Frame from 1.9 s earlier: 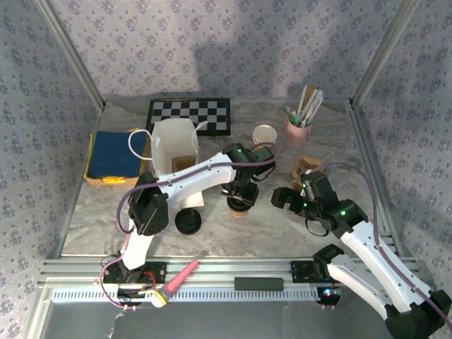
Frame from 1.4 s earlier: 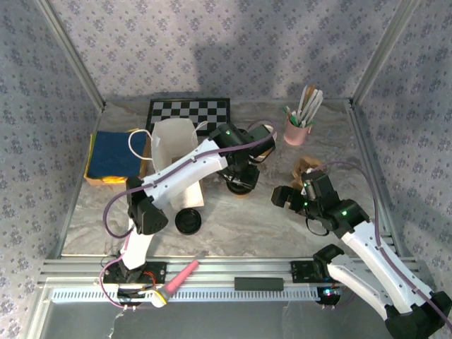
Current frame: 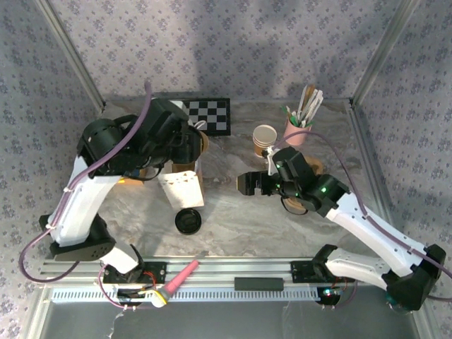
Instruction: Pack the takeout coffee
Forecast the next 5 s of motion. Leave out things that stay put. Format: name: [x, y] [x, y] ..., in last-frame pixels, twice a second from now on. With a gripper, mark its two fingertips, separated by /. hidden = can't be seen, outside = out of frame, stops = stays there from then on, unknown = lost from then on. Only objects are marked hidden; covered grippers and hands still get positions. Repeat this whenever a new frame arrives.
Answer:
brown coffee cup with black lid: [193, 143] [176, 151] [175, 155] [177, 161] [179, 170] [179, 175] hidden hidden hidden hidden hidden
robot's left gripper: [175, 144]/[194, 145] [158, 153]/[176, 152] [163, 154]/[180, 153] [167, 158]/[184, 157] [171, 166]/[187, 166] [171, 174]/[187, 173] [169, 177]/[185, 176] stops

